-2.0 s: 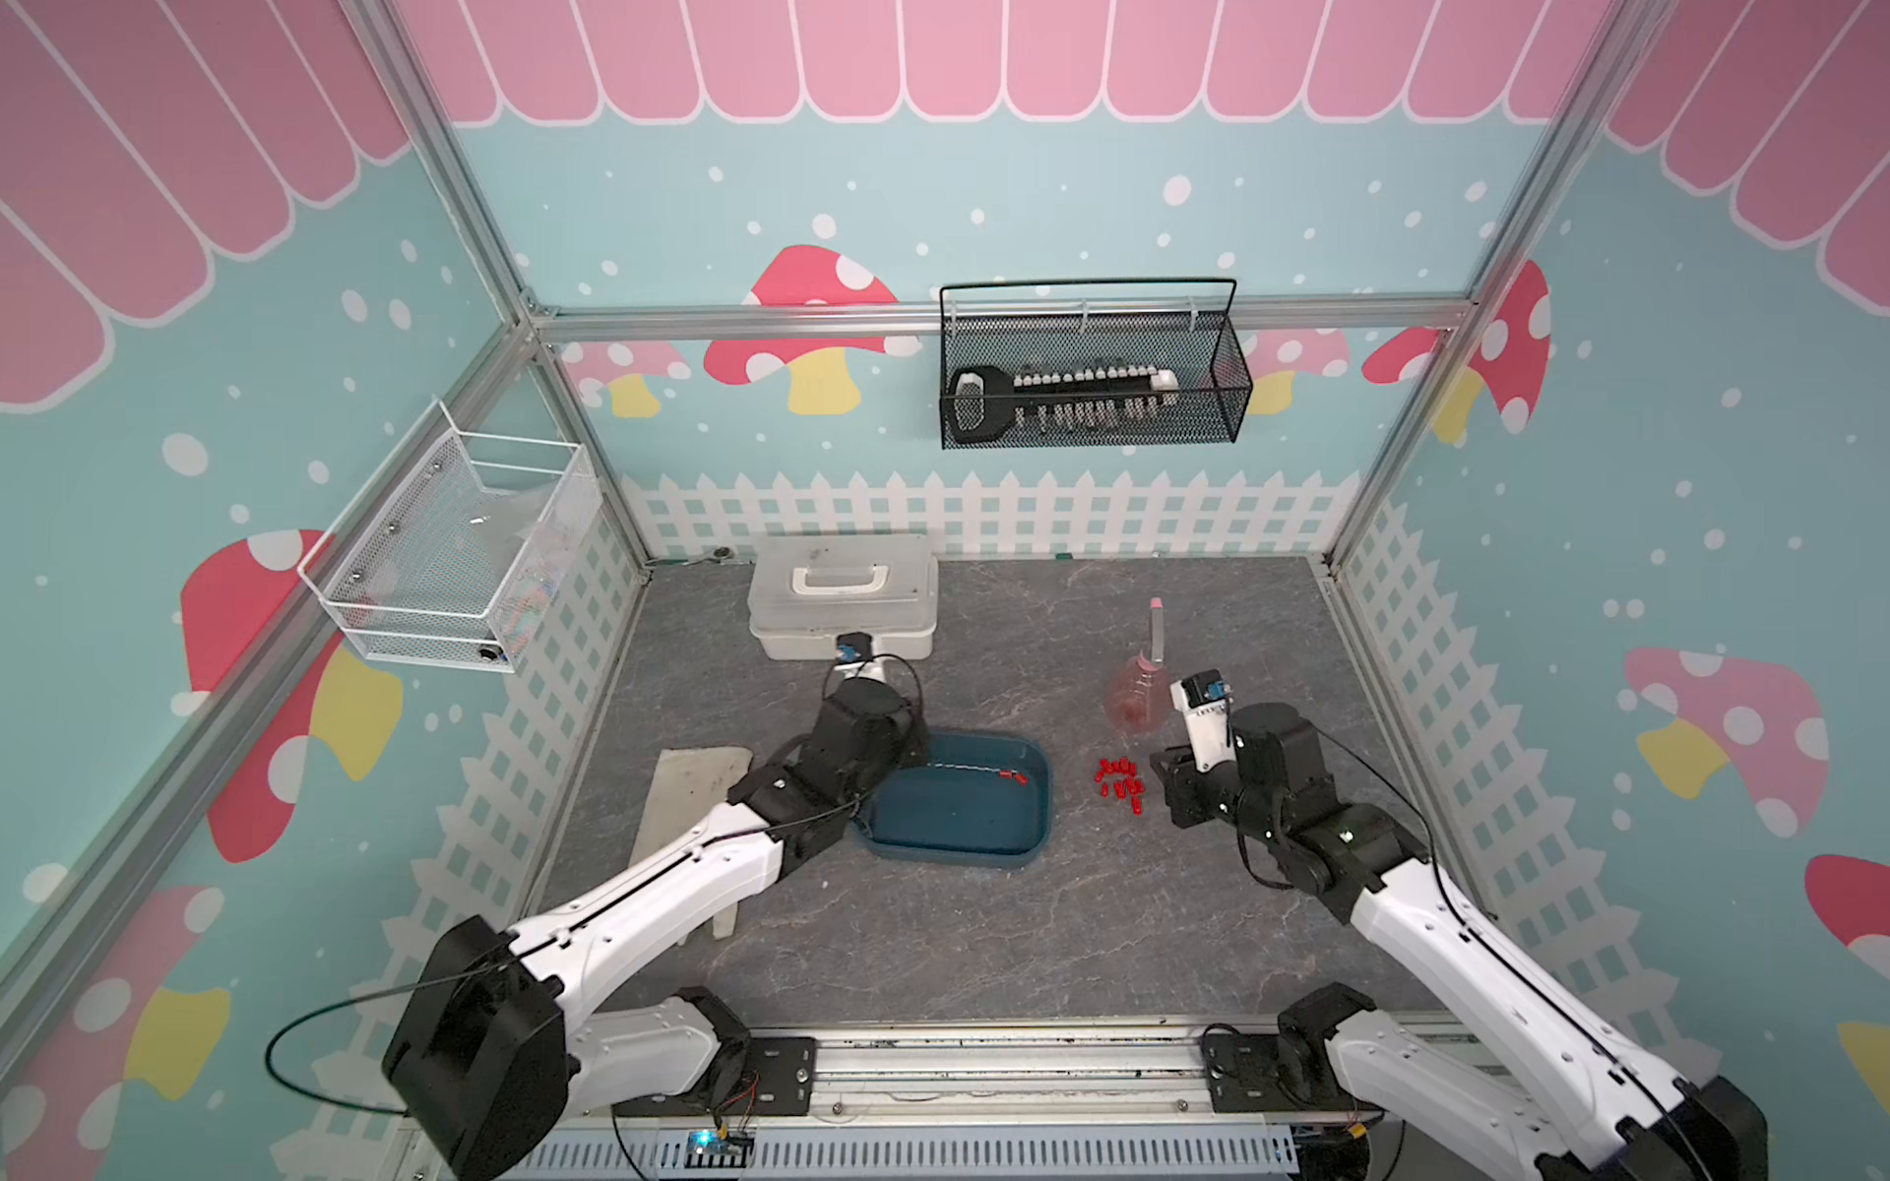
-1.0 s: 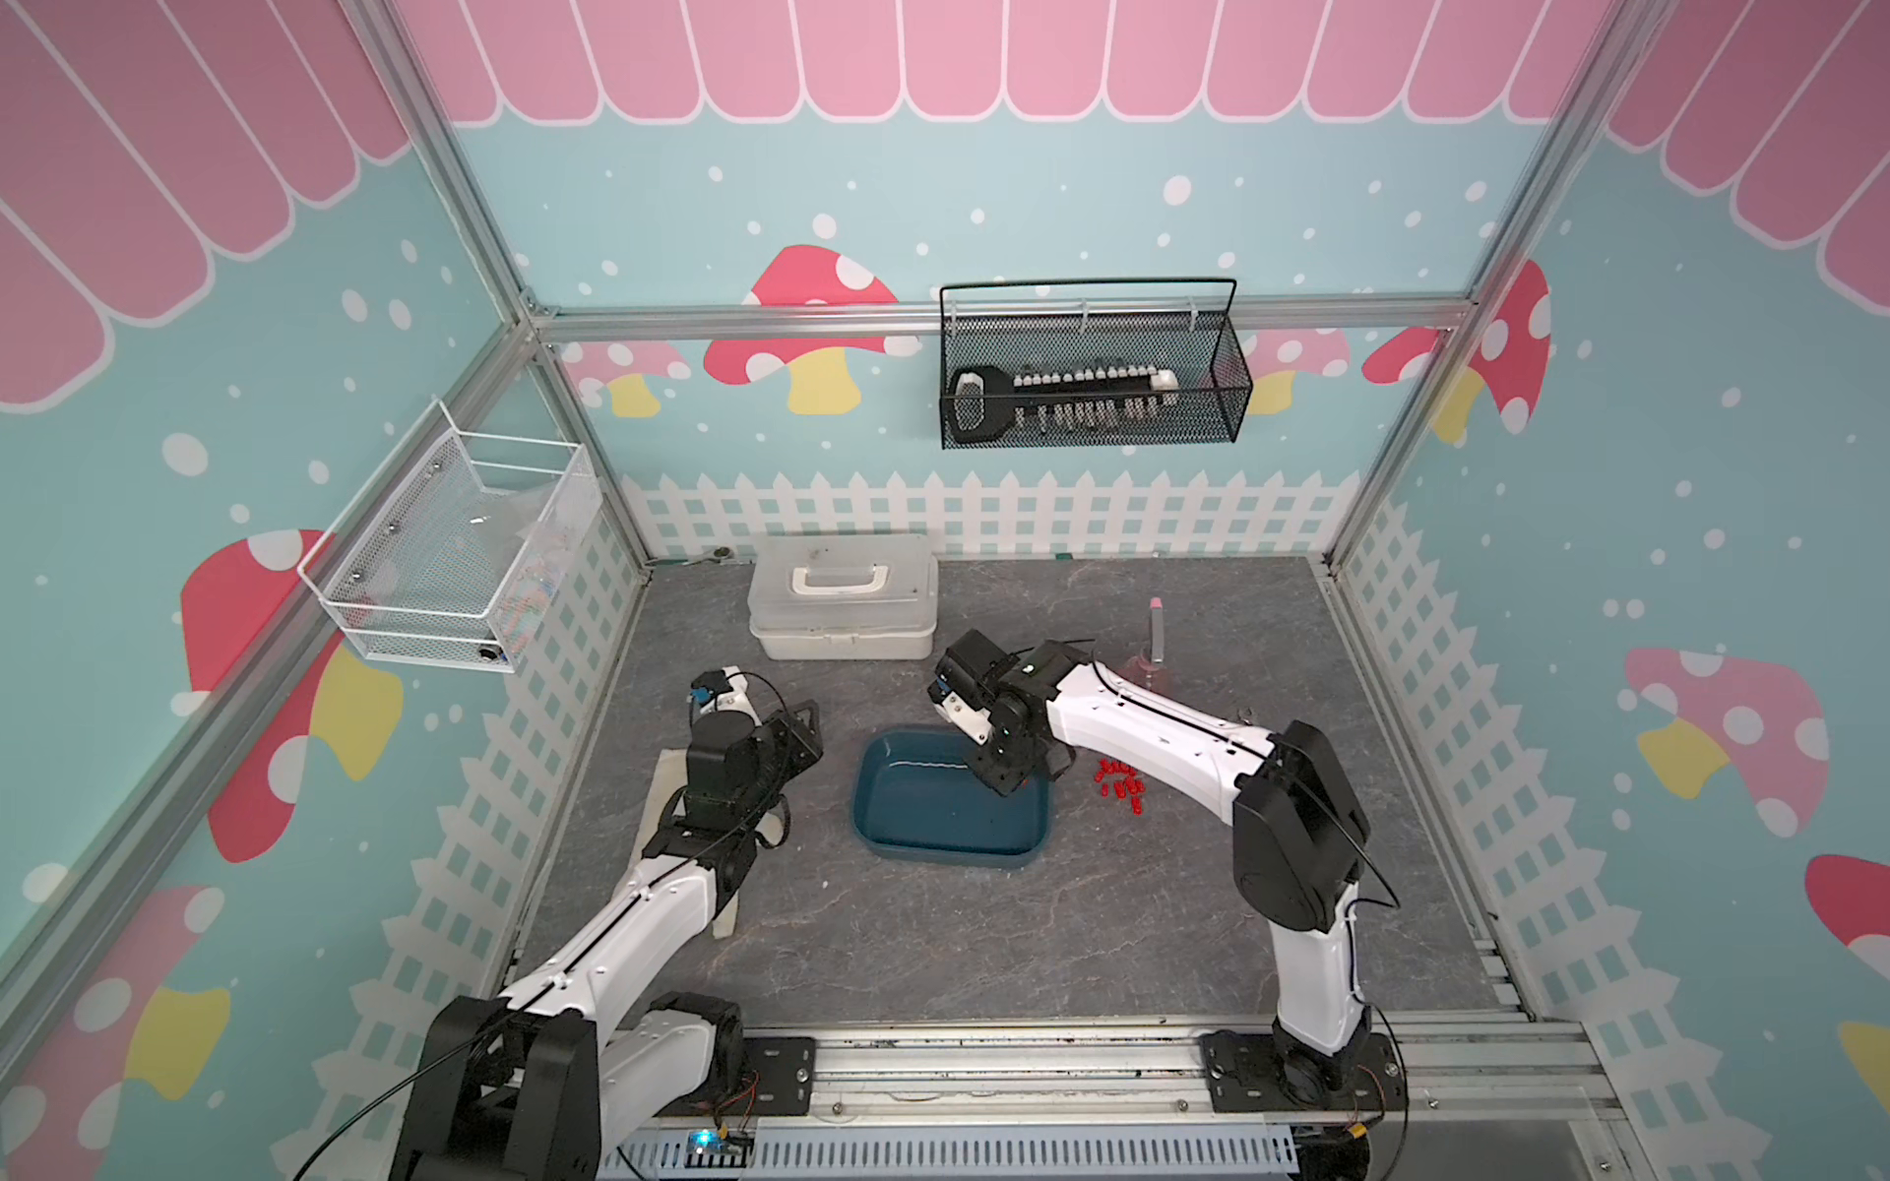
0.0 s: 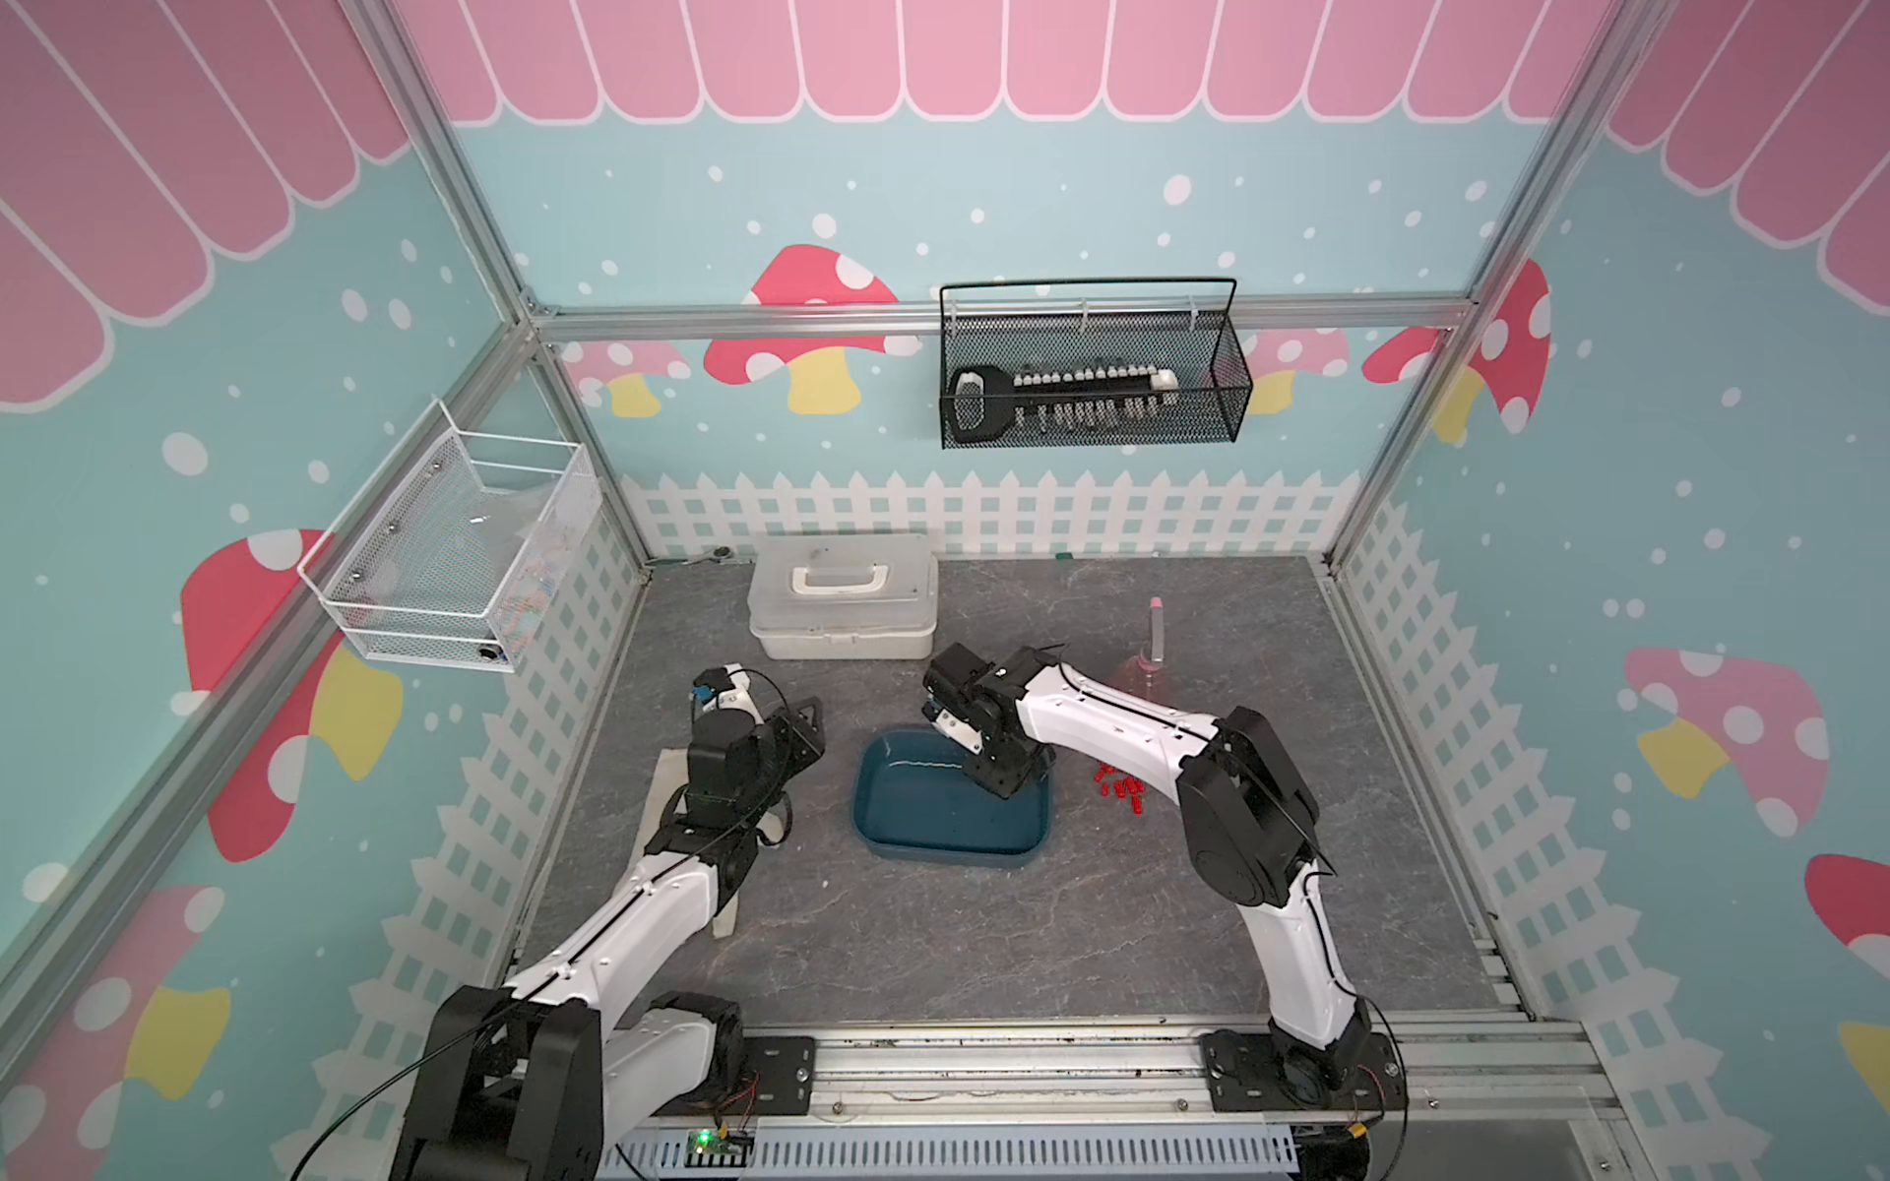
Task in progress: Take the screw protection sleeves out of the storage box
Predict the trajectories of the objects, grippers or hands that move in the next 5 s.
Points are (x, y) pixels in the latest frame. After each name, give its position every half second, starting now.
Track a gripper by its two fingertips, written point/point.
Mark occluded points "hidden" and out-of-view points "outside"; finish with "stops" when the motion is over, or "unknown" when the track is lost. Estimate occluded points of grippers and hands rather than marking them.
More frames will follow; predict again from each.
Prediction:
robot's left gripper: (805, 713)/(819, 703) (806, 713)/(819, 703) (806, 713)/(819, 703) (805, 714)/(819, 704) (806, 715)/(819, 704) (826, 701)/(842, 694) (959, 765)/(975, 767) (997, 775)/(1021, 779) stops
robot's right gripper: (1003, 780)/(1015, 762) (1006, 784)/(1015, 770) (1010, 785)/(1019, 772) (1012, 783)/(1016, 777) (1001, 760)/(1005, 755) (1014, 744)/(1032, 727) (1168, 722)/(1199, 711) (1202, 743)/(1231, 734) (1199, 742)/(1223, 734) stops

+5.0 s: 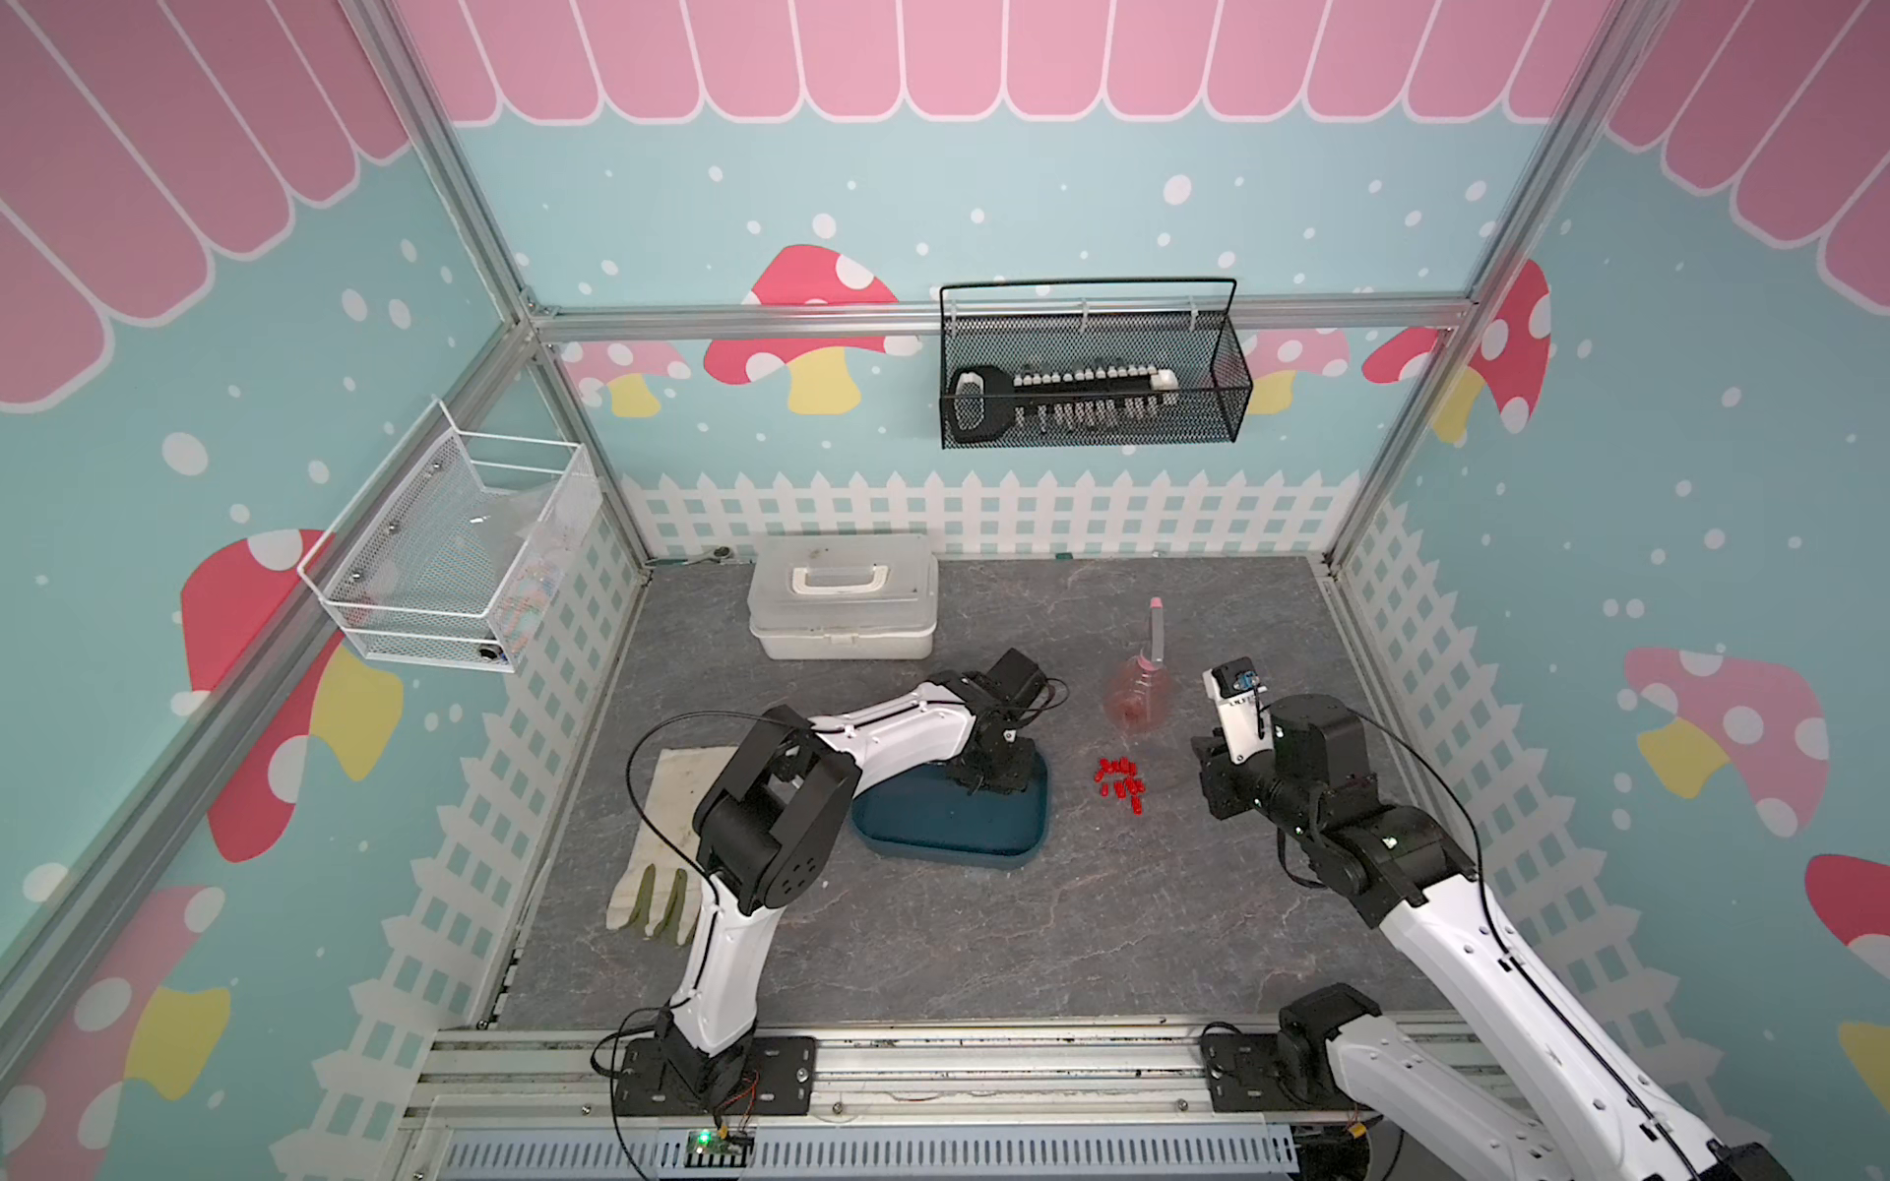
robot's left gripper: (999, 782)/(1009, 783) (1003, 779)/(1006, 780) (1000, 765)/(1004, 766) (1011, 767)/(1014, 768) (1078, 740)/(1081, 740) (1116, 762)/(1119, 763) (1125, 776)/(1128, 777) (1131, 793)/(1134, 793) (1129, 800)/(1131, 800) stops
robot's right gripper: (1194, 742)/(1215, 734) (1192, 743)/(1212, 735) (1190, 743)/(1210, 736) (1189, 744)/(1209, 737) (1202, 743)/(1224, 736) (1212, 744)/(1236, 737) (1224, 749)/(1250, 743) stops

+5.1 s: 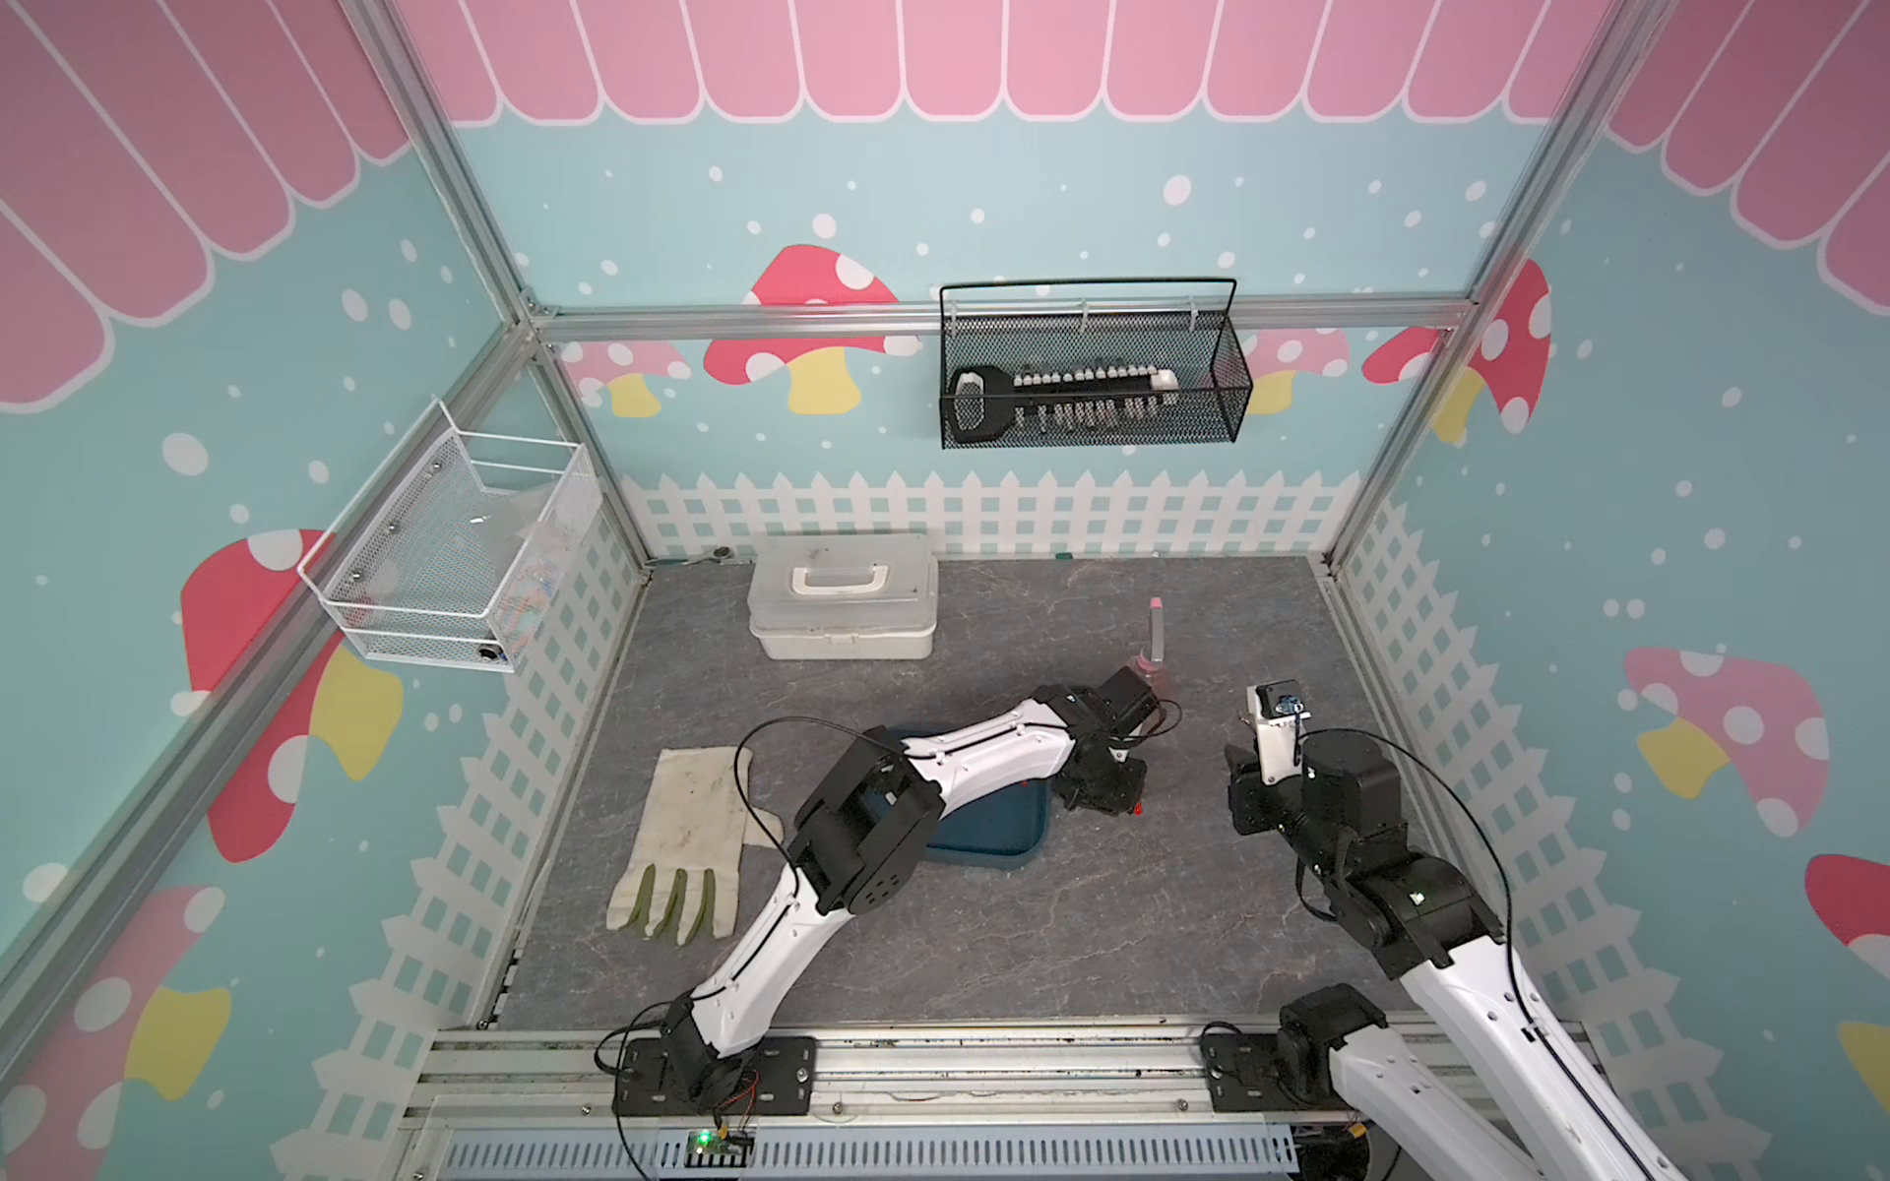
robot's left gripper: (1116, 806)/(1123, 808) (1115, 789)/(1127, 793) (1091, 716)/(1107, 721) (899, 724)/(917, 722) (866, 725)/(883, 720) (871, 724)/(887, 719) (875, 725)/(891, 720) (875, 725)/(891, 720) (876, 725)/(891, 721) (876, 726)/(891, 721) (916, 733)/(931, 730)
robot's right gripper: (1228, 748)/(1255, 743) (1227, 749)/(1254, 743) (1215, 752)/(1243, 746) (1121, 756)/(1148, 744) (1020, 765)/(1040, 749) (1008, 782)/(1024, 765) (1016, 790)/(1029, 773) (1014, 787)/(1025, 771) (1012, 781)/(1018, 772) (1006, 757)/(1013, 749) (1071, 752)/(1094, 735)

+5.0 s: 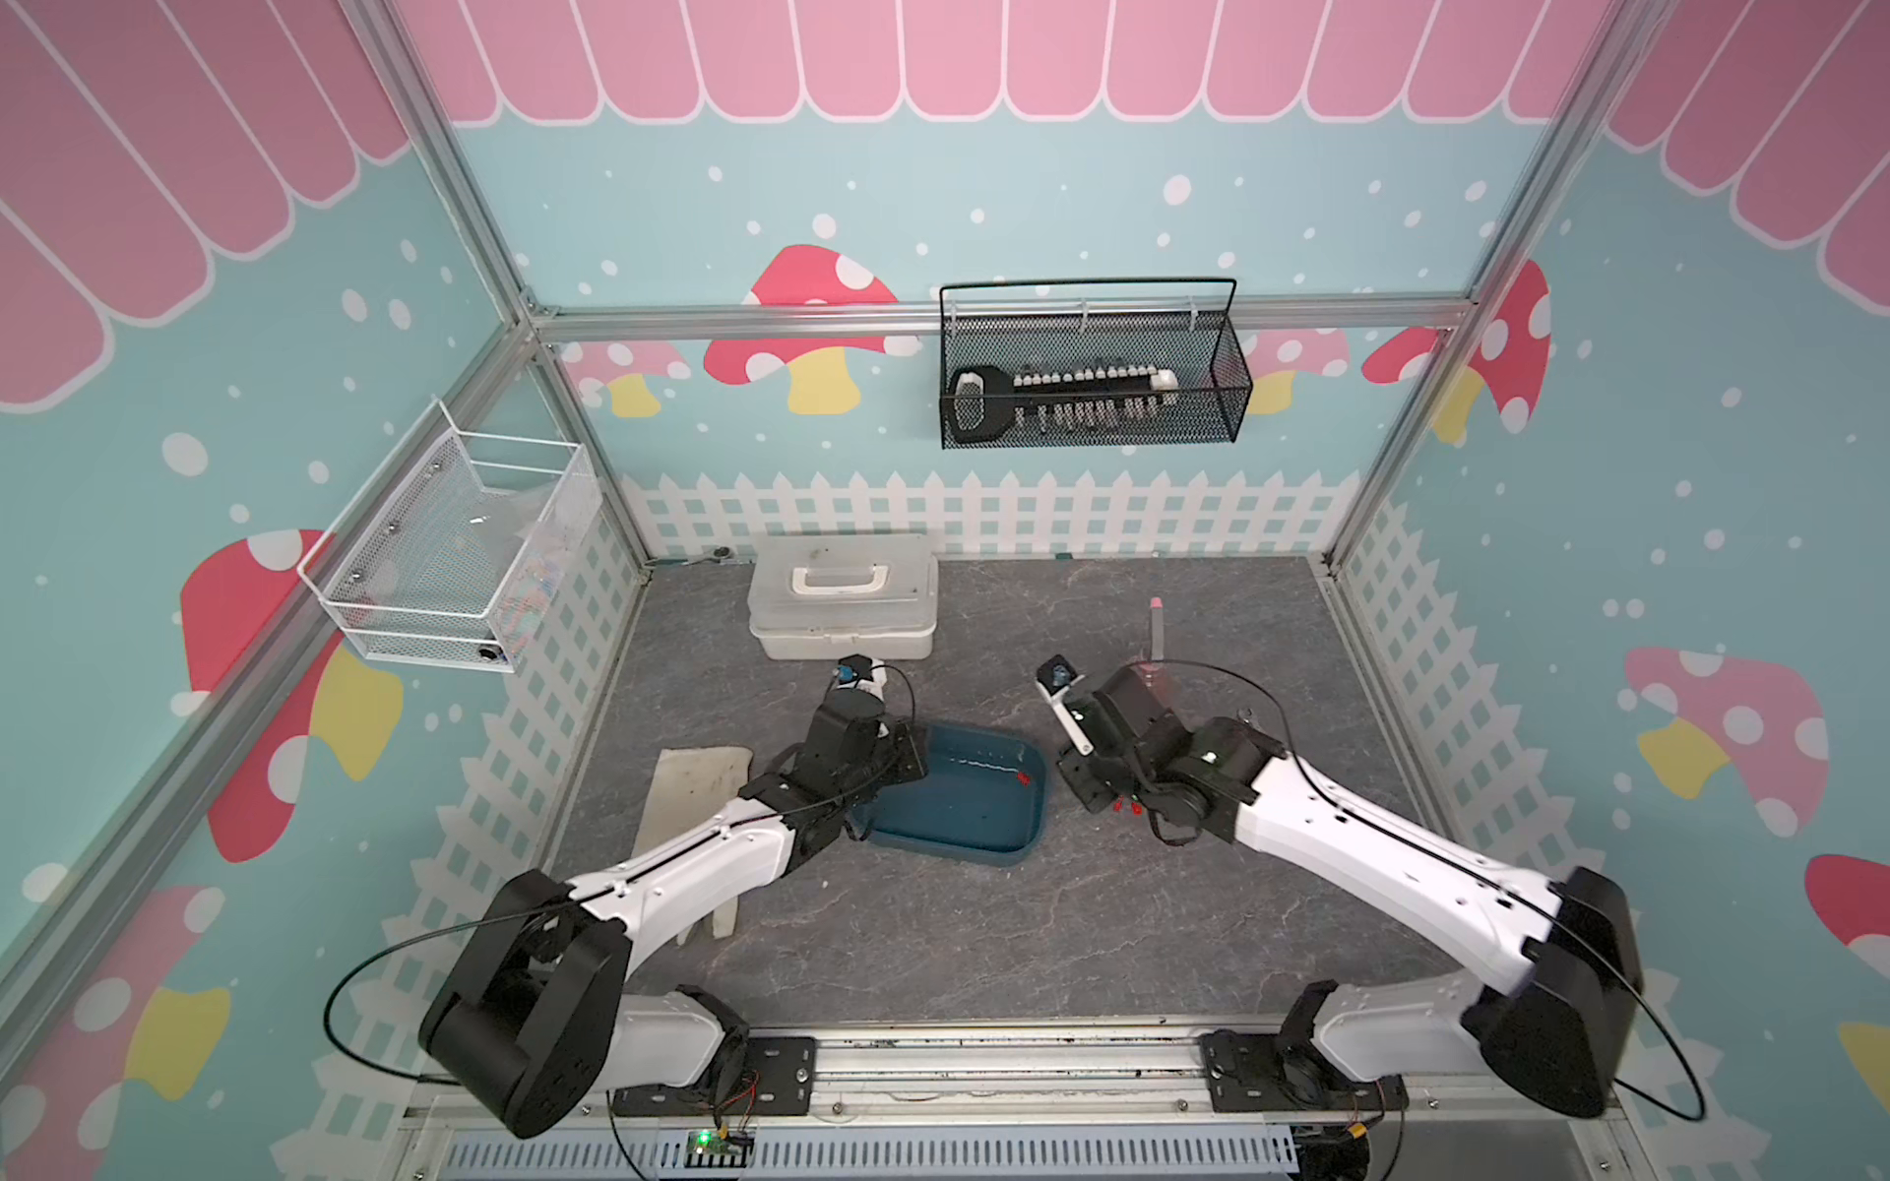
robot's left gripper: (916, 733)/(931, 730) (995, 783)/(1008, 782) (1003, 776)/(1022, 773) (1014, 771)/(1034, 768) (1020, 774)/(1032, 773) (1021, 774)/(1029, 774) (1021, 761)/(1027, 761) (1012, 768)/(1032, 767) (1014, 772)/(1034, 771) stops
robot's right gripper: (1071, 752)/(1094, 735) (1187, 754)/(1224, 744) (1182, 754)/(1217, 745) (1182, 755)/(1216, 746) stops

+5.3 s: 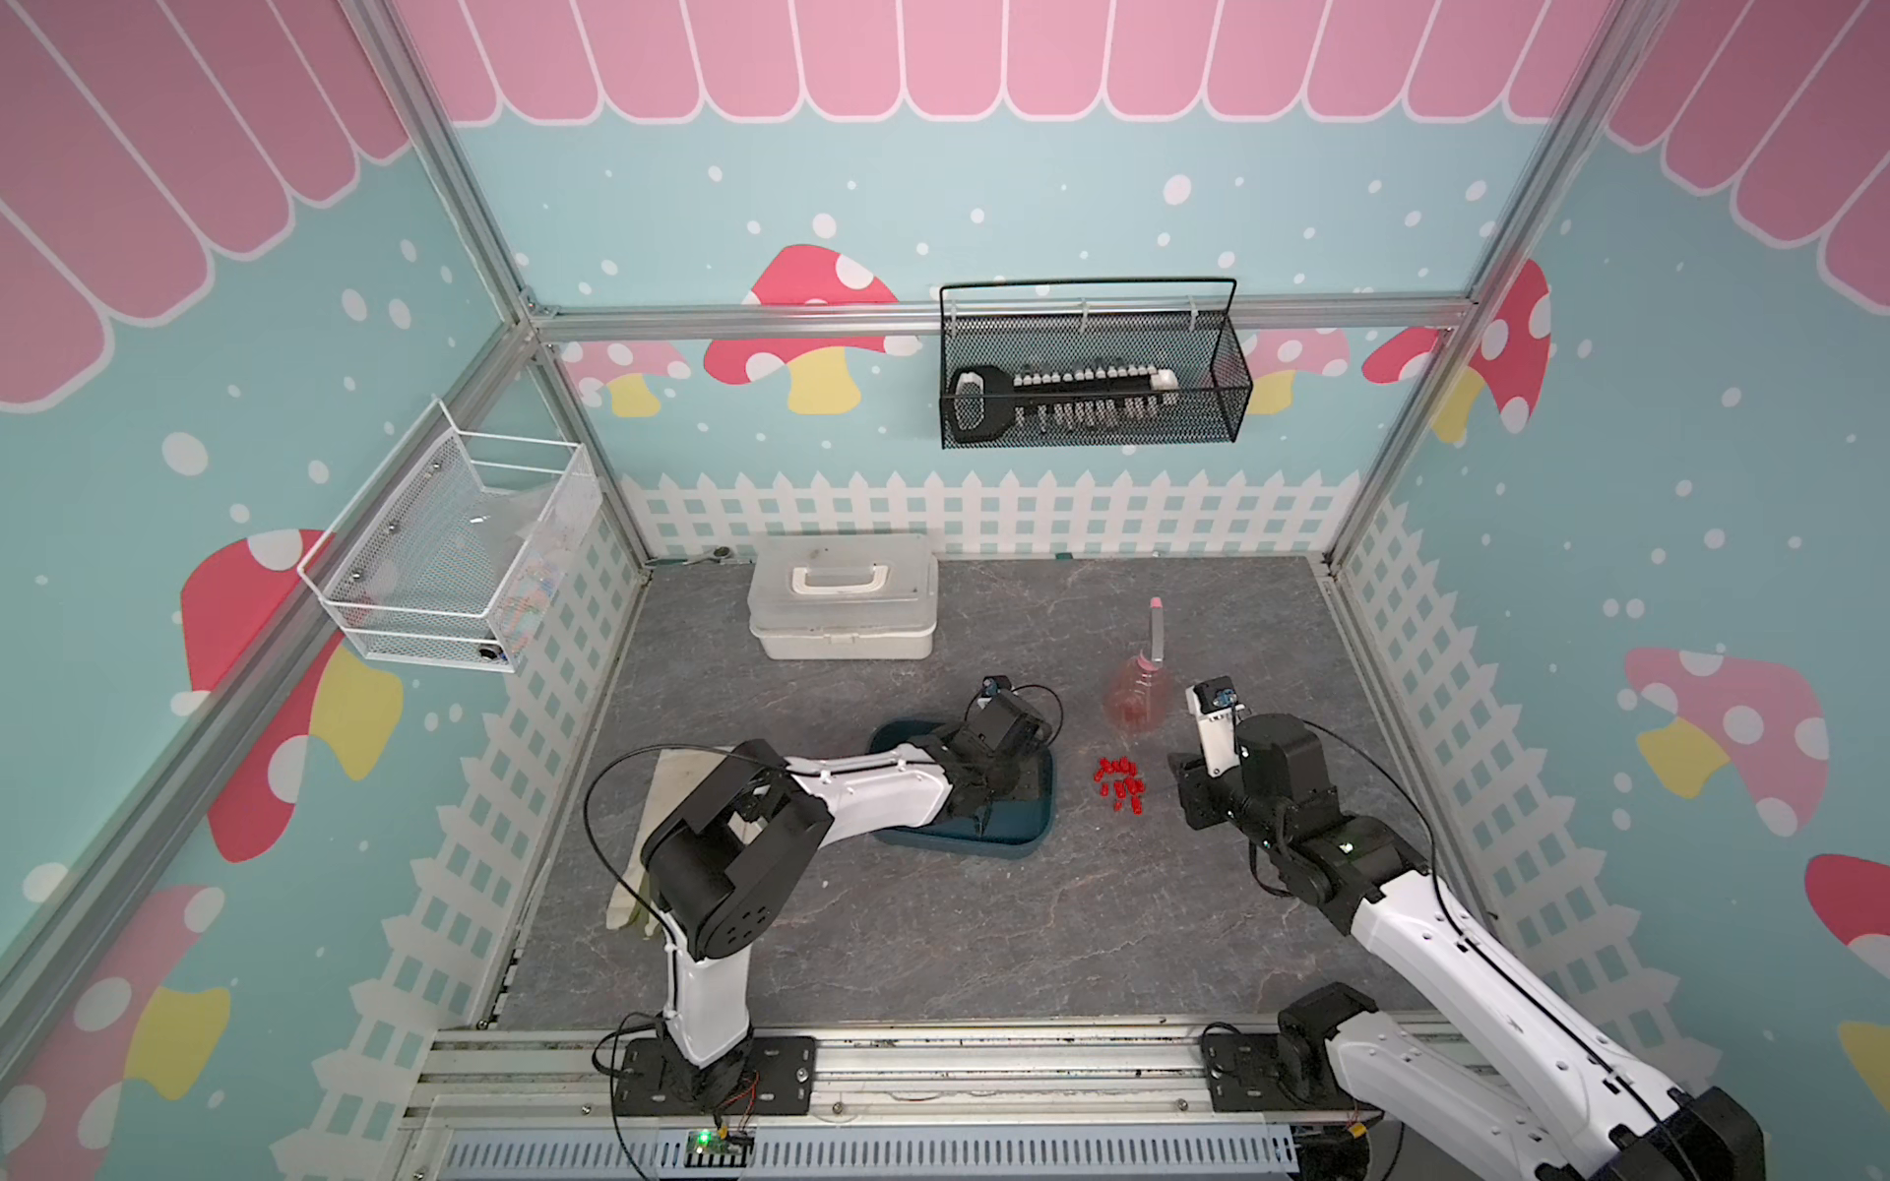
robot's left gripper: (1023, 769)/(1024, 769) (1015, 748)/(1016, 748) (1016, 749)/(1017, 749) (1066, 742)/(1068, 742) (1108, 756)/(1110, 756) (1112, 771)/(1113, 771) (1113, 782)/(1114, 783) stops
robot's right gripper: (1171, 758)/(1203, 749) (1168, 759)/(1200, 750) (1168, 758)/(1199, 749) (1175, 770)/(1207, 762) (1192, 773)/(1224, 767) stops

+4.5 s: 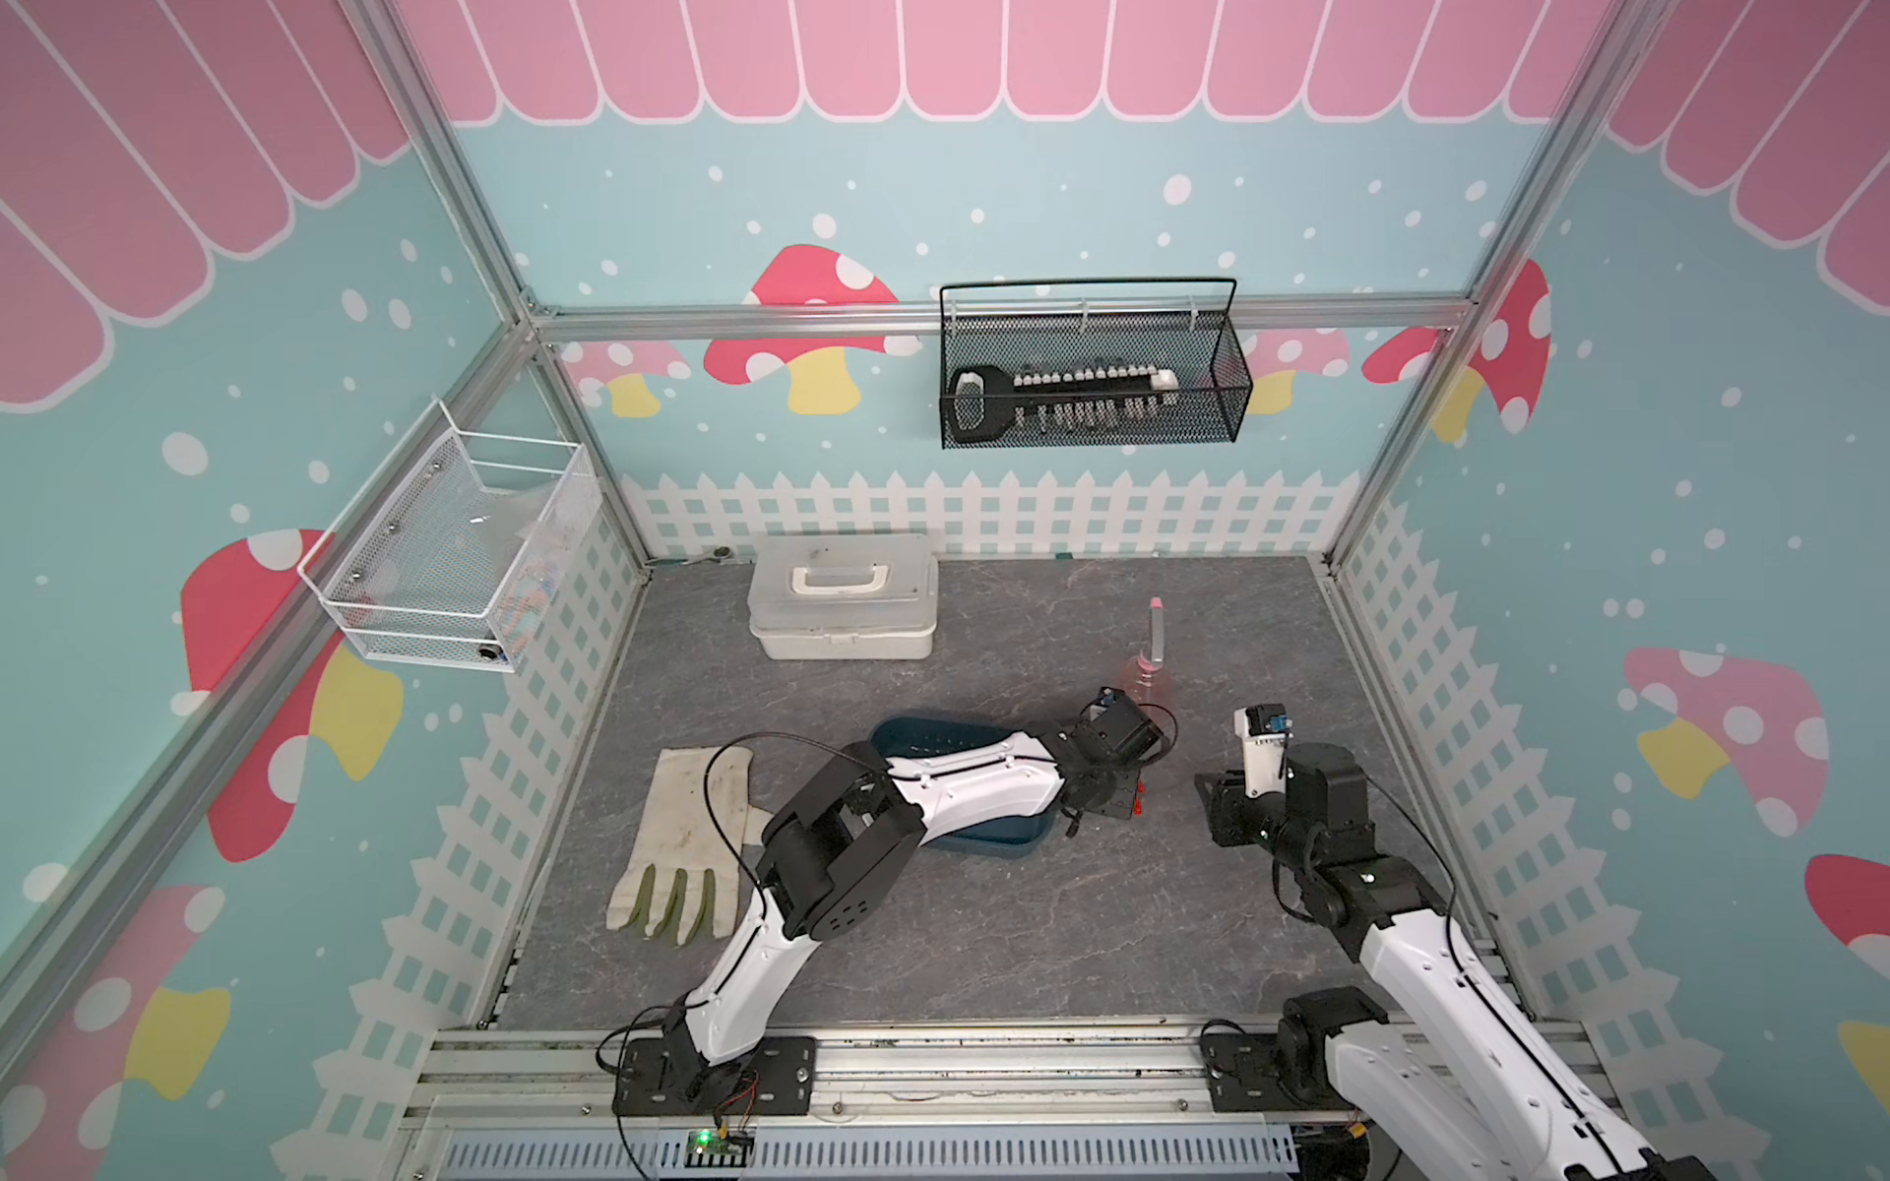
robot's left gripper: (1106, 788)/(1108, 789) (1102, 788)/(1106, 789) (1093, 789)/(1103, 792) (1079, 790)/(1091, 793) (1079, 767)/(1093, 772) (836, 753)/(850, 748) (827, 776)/(837, 767) stops
robot's right gripper: (1197, 778)/(1226, 776) (1197, 778)/(1226, 777) (1197, 778)/(1225, 777) (1196, 778)/(1224, 776) (1163, 768)/(1197, 762) (1050, 807)/(1086, 791) (1022, 782)/(1049, 772) (1027, 779)/(1053, 771) (1019, 764)/(1040, 759) (1009, 737)/(1029, 730) (1004, 722)/(1023, 713)

